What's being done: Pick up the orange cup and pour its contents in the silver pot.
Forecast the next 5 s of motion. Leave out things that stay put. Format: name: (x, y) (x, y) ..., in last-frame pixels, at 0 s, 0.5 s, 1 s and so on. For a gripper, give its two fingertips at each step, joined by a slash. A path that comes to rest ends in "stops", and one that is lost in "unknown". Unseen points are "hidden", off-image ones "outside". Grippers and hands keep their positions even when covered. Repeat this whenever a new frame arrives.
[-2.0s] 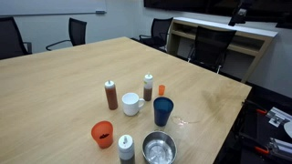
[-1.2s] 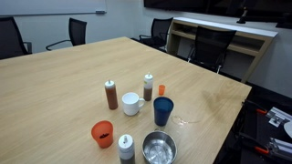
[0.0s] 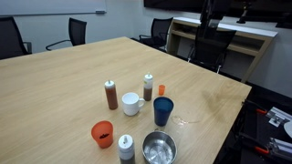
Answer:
gripper: (200, 36)/(207, 38) (168, 63)/(167, 70) (165, 65)/(163, 72) (159, 72)/(155, 79) (134, 90)/(121, 96) (125, 95)/(106, 97) (125, 97)/(105, 98) (122, 109)/(100, 105) (120, 112)/(98, 105) (119, 115)/(98, 106) (115, 121)/(99, 107)

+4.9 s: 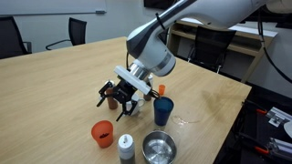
dark blue cup: (163, 111) (163, 111) (164, 113) (166, 114) (167, 114) (167, 114) (168, 114) (171, 113) stops
gripper: (117, 120)/(100, 107) (111, 127)/(96, 111) (108, 134)/(96, 116) (111, 134)/(99, 116) (111, 135)/(99, 118) (108, 129)/(96, 111) (109, 137)/(95, 119) (117, 135)/(103, 118) (115, 141)/(100, 124) (111, 142)/(96, 126) (106, 142)/(94, 128)

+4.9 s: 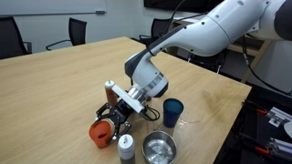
large orange cup: (101, 134) (97, 132) (94, 132) (102, 119) (113, 107) (131, 109) (148, 111) (158, 114) (153, 116) (151, 120) (151, 124)
dark red beans: (102, 136) (98, 134) (95, 135) (102, 122) (111, 110) (129, 111) (146, 112) (155, 113) (148, 114) (147, 117) (147, 121)
gripper: (108, 143)/(94, 128) (103, 140)/(92, 128) (101, 142)/(88, 129) (106, 129)/(92, 117) (121, 114)/(104, 103) (152, 104)/(134, 95) (167, 112)/(150, 108) (162, 114)/(147, 116) (155, 113)/(141, 117) (154, 117)/(139, 123) (155, 121)/(139, 127)

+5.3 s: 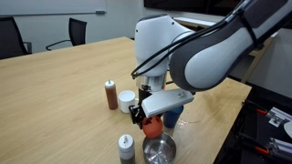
gripper: (156, 120)/(141, 126) (158, 123)/(142, 129) (161, 118)/(146, 122) (165, 117)/(149, 121) (160, 116)/(144, 120) (159, 119)/(143, 123) (158, 121)/(141, 125) (159, 123)/(142, 128) (164, 123)/(147, 127) (167, 118)/(150, 122) (169, 117)/(151, 120)

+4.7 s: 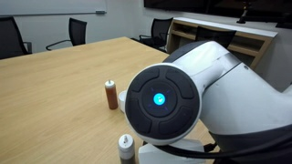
large orange cup: hidden hidden hidden hidden hidden (146, 130) (148, 128) (146, 127) (140, 120) (132, 111) (116, 101)
gripper: (168, 118)/(150, 121) (169, 116)/(151, 119) (168, 116)/(150, 119) (166, 113)/(148, 117) (162, 123)/(144, 125) (155, 128)/(138, 127) (155, 127)/(139, 124) (152, 129)/(136, 124) (147, 124)/(132, 115) (137, 113)/(126, 100) (121, 114)/(113, 98)

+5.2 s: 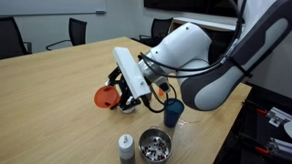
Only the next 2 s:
large orange cup: (108, 97) (103, 104) (101, 111) (100, 123) (103, 126)
gripper: (112, 107)/(105, 91) (107, 114)/(101, 98) (102, 119)/(98, 104) (104, 134)/(100, 119) (108, 137)/(101, 118)

